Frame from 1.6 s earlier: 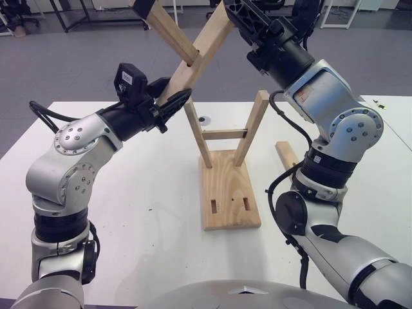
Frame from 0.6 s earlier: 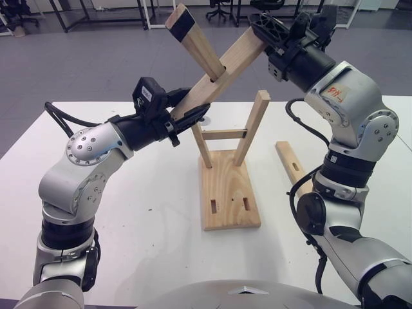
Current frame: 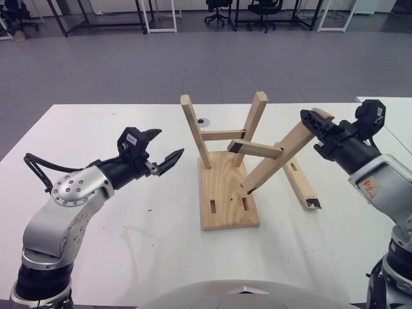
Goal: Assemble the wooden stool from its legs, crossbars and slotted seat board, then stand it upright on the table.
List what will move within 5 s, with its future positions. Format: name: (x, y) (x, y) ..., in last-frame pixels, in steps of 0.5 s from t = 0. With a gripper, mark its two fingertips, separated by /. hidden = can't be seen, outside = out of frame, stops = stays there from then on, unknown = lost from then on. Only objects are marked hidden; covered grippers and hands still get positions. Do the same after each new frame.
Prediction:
slotted wooden seat board: (228, 187) (229, 188) (230, 188) (230, 189) (233, 187) (234, 182) (237, 178) stops
wooden leg: (284, 151) (283, 157) (282, 162) (281, 167) (279, 172) (279, 166) (282, 162) stops
short wooden crossbar: (256, 149) (253, 157) (250, 165) (247, 174) (246, 181) (247, 176) (251, 171) stops
wooden leg: (297, 174) (297, 174) (297, 174) (297, 174) (297, 174) (297, 174) (297, 174) (300, 174) (306, 141) (289, 71) (249, 36)
wooden H-shaped leg frame: (225, 132) (224, 132) (224, 133) (223, 133) (224, 132) (225, 128) (228, 124) stops
left gripper: (162, 130)/(184, 149) (156, 132)/(180, 148) (151, 133)/(176, 147) (146, 135)/(171, 145) (154, 136)/(179, 148) (156, 133)/(181, 144) (152, 128)/(178, 138) (150, 126)/(176, 135) (161, 92)/(188, 98) (184, 26)/(211, 28) (200, 0)/(222, 0)
right gripper: (301, 111)/(317, 111) (296, 117)/(312, 117) (292, 122)/(308, 123) (287, 128)/(304, 129) (284, 137)/(300, 138) (282, 125)/(301, 124) (287, 125)/(309, 123) (293, 164)/(314, 162) (296, 153)/(315, 151) (286, 93)/(306, 83) (253, 67)/(275, 44)

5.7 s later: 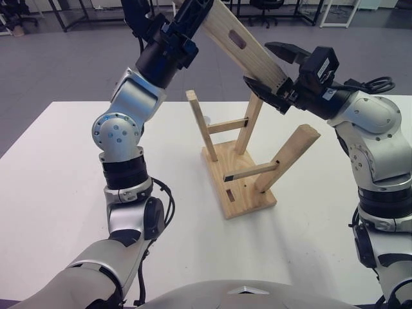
slotted wooden seat board: (237, 178) (236, 178) (230, 178) (219, 178) (216, 178) (214, 176) (213, 175) (211, 171) (212, 171) (217, 168) (218, 169)
wooden leg: (282, 162) (282, 162) (270, 166) (251, 171) (247, 170) (246, 170) (243, 170) (241, 164) (243, 162) (251, 156) (252, 157)
short wooden crossbar: (251, 171) (251, 171) (237, 171) (216, 172) (213, 171) (211, 171) (209, 170) (208, 164) (210, 163) (220, 160) (220, 160)
wooden leg: (239, 41) (191, 82) (177, 157) (171, 163) (174, 164) (176, 164) (177, 164) (177, 160) (180, 157) (189, 157) (190, 159)
wooden H-shaped leg frame: (228, 124) (227, 124) (226, 124) (222, 124) (218, 124) (215, 124) (215, 122) (211, 119) (214, 118) stops
left gripper: (193, 0)/(215, 0) (149, 49)/(169, 49) (152, 129)/(169, 128) (143, 138)/(159, 135) (150, 137)/(167, 135) (156, 138)/(173, 136) (161, 139)/(177, 137) (153, 126)/(174, 125) (119, 76)/(162, 78) (114, 66)/(162, 65) (134, 71)/(180, 75)
right gripper: (243, 77)/(265, 44) (294, 104)/(321, 76) (261, 191)/(276, 171) (247, 186)/(262, 167) (246, 180)/(261, 161) (243, 180)/(259, 160) (245, 153)/(267, 134) (251, 52)/(291, 34) (220, 109)/(247, 80) (209, 113)/(229, 83) (203, 147)/(216, 121)

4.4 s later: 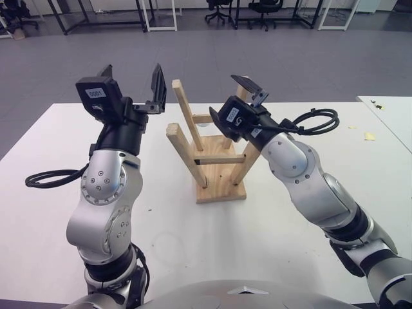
slotted wooden seat board: (217, 167) (217, 168) (218, 167) (218, 166) (219, 164) (216, 167) (206, 177) (212, 174) (218, 172) (221, 179) (224, 189)
wooden leg: (251, 156) (252, 157) (253, 156) (253, 155) (253, 153) (242, 160) (194, 180) (186, 172) (184, 162) (183, 147) (186, 141)
short wooden crossbar: (220, 160) (220, 160) (221, 159) (221, 158) (221, 157) (213, 159) (176, 160) (178, 149) (186, 140) hidden hidden
wooden leg: (189, 157) (190, 159) (190, 157) (191, 156) (191, 154) (186, 153) (160, 143) (170, 131) (185, 126) (189, 132) (192, 148)
wooden H-shaped leg frame: (212, 116) (213, 116) (214, 115) (215, 114) (216, 113) (220, 118) (231, 132) (242, 135) (250, 138) (253, 137) (254, 144)
left gripper: (110, 64)/(158, 63) (130, 70)/(176, 73) (142, 72)/(184, 76) (152, 73)/(190, 78) (163, 73)/(196, 79) (152, 83)/(185, 95) (97, 125)/(129, 130) (150, 173)/(174, 185) (155, 169)/(178, 180) (146, 174)/(174, 187) (150, 180)/(173, 200)
right gripper: (210, 106)/(231, 75) (204, 141)/(218, 113) (218, 133)/(233, 113) (237, 115)/(256, 102) (256, 97)/(278, 92) (250, 108)/(270, 100) (221, 157)/(235, 127) (275, 142)/(293, 128) (259, 178)/(272, 162) (270, 189)/(283, 170) (276, 197)/(285, 175)

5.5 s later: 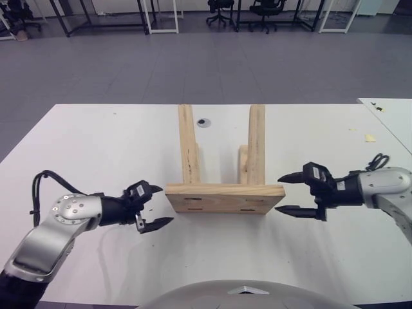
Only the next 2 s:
slotted wooden seat board: (223, 198) (223, 198) (230, 160) (236, 142) (232, 166)
wooden leg: (188, 147) (189, 145) (186, 117) (184, 123) (188, 157)
wooden leg: (193, 171) (193, 169) (193, 157) hidden (173, 215)
wooden H-shaped leg frame: (252, 158) (252, 158) (267, 135) (279, 154) (272, 196)
left gripper: (163, 189)/(174, 218) (175, 190)/(186, 209) (177, 149)/(182, 159) (177, 126)/(179, 128) (180, 145)/(182, 138)
right gripper: (274, 208)/(277, 180) (259, 206)/(270, 189) (281, 160)/(286, 149) (300, 132)/(300, 130) (291, 160)/(291, 167)

